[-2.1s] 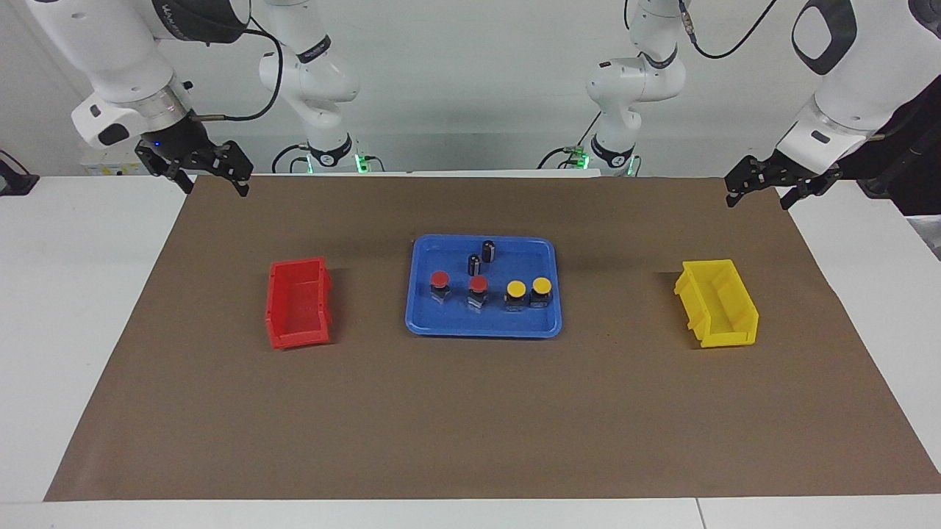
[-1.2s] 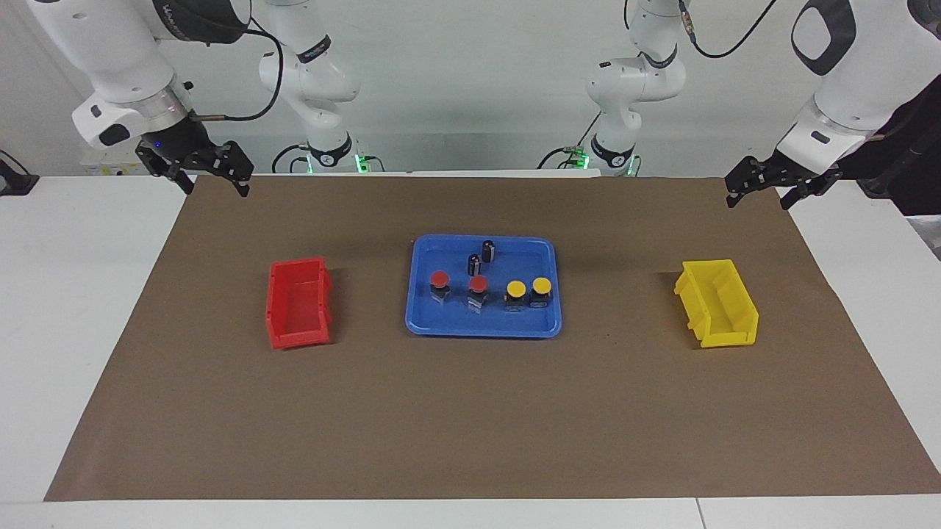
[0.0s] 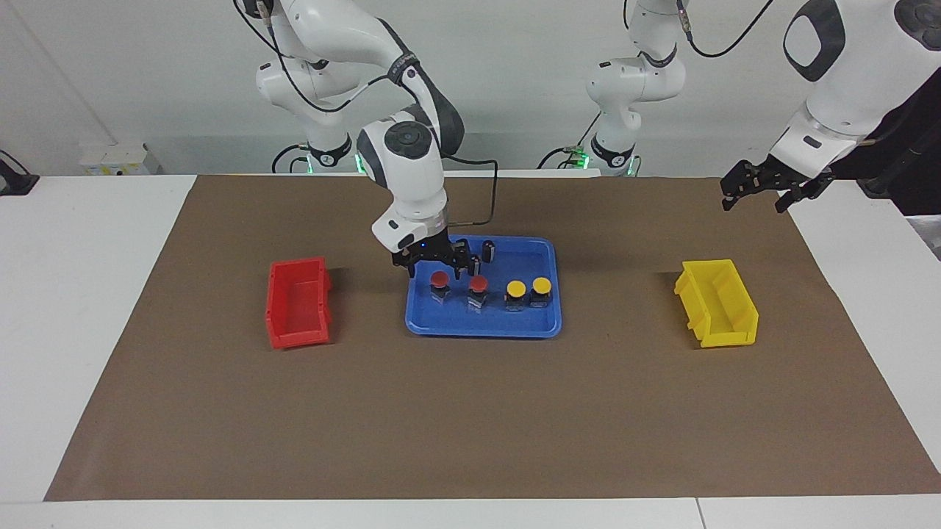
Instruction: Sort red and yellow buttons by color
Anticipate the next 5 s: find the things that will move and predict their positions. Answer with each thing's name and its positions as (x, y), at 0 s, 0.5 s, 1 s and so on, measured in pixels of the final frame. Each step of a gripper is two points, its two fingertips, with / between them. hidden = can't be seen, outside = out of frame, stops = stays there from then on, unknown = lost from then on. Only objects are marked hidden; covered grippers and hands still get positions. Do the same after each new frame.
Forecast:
red push button: (440, 287) (440, 287) (440, 287) (409, 279) (334, 260) (282, 263) (290, 276) (296, 282) stops
yellow push button: (541, 292) (541, 292) (541, 292) (541, 292) (541, 292) (541, 292) (541, 292) (541, 292) (542, 292) (606, 279) (687, 261)
robot's left gripper: (729, 207)/(778, 208) (725, 210)/(774, 211) (722, 212)/(771, 213) (720, 217)/(769, 218) (590, 261)/(634, 259) (530, 295)/(566, 297) (526, 293)/(556, 295) (528, 291)/(557, 291) (531, 290)/(555, 289) (537, 286)/(555, 285) (681, 253)/(700, 252)
robot's right gripper: (414, 276)/(455, 278) (421, 278)/(457, 279) (426, 284)/(454, 285) (427, 287)/(445, 288) (324, 259)/(344, 259) (261, 264)/(281, 262) (282, 275)/(301, 273) (288, 284)/(306, 282) (288, 285)/(308, 283) (275, 277)/(303, 274) (341, 263)/(373, 263)

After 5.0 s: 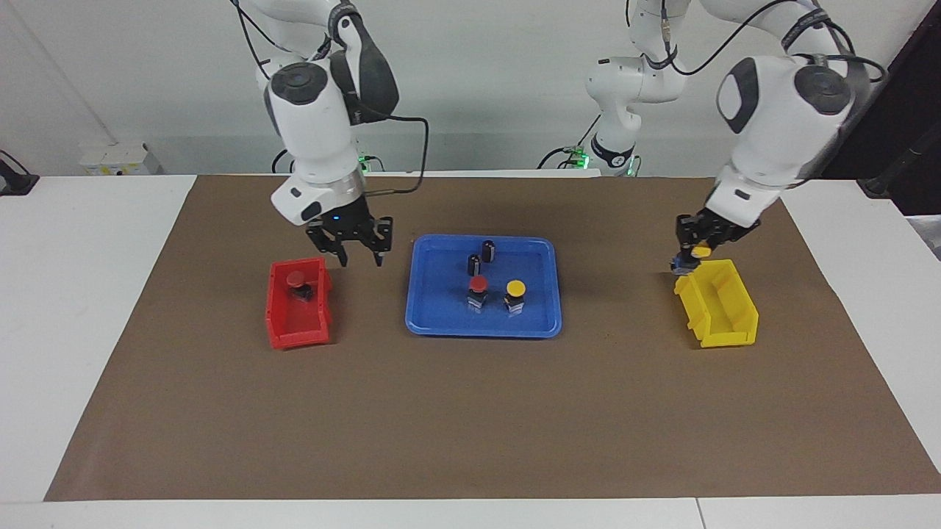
red push button: (478, 292) (478, 292) (478, 292) (473, 294) (419, 292) (290, 282) (293, 297) (296, 305) stops
yellow push button: (691, 260) (746, 274) (725, 287) (716, 292) stops
yellow push button: (515, 297) (515, 297) (515, 297) (515, 297) (515, 297) (515, 297) (515, 297) (515, 297) (536, 293) (632, 285) (743, 302)
robot's left gripper: (688, 253)/(708, 252) (744, 269)/(763, 267) (717, 283)/(734, 282) (708, 289)/(730, 288) (721, 273)/(756, 271) (601, 288)/(637, 282) (506, 298)/(540, 295) (500, 300)/(529, 295) (515, 293)/(532, 289) (649, 285)/(668, 282) (742, 300)/(761, 298)
robot's right gripper: (347, 264)/(379, 263) (462, 274)/(492, 277) (462, 285)/(492, 287) (469, 291)/(487, 292) (417, 295)/(437, 296) (276, 279)/(297, 278) (280, 296)/(300, 295) (284, 302)/(303, 300) (287, 310)/(305, 308) (266, 301)/(310, 297) (236, 235)/(286, 231)

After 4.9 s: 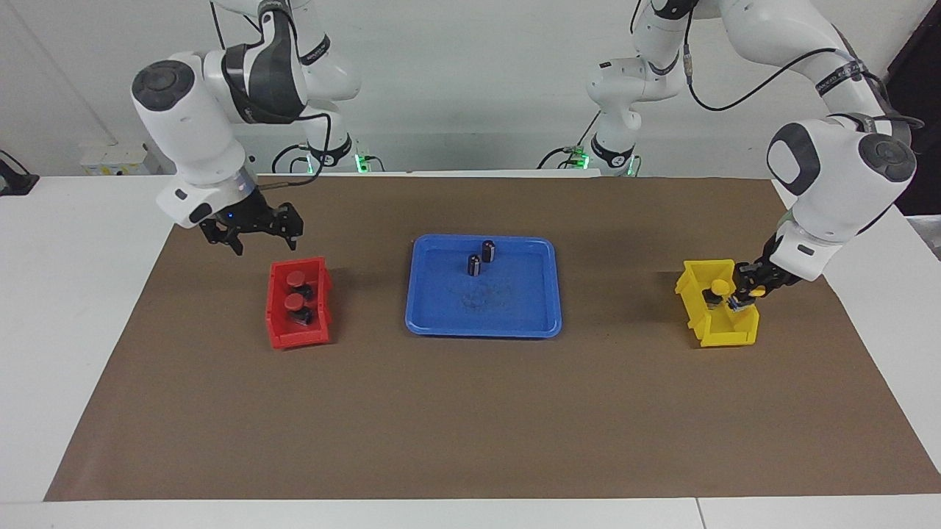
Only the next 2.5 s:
yellow push button: (745, 298) (733, 309) (724, 312) stops
robot's left gripper: (741, 296)/(760, 293) (728, 308)/(746, 306) (716, 315)/(734, 314) (715, 317)/(738, 316) (729, 300)/(764, 298) (741, 246)/(790, 245)
robot's right gripper: (243, 255)/(292, 250) (206, 205)/(259, 203) (190, 198)/(243, 198) stops

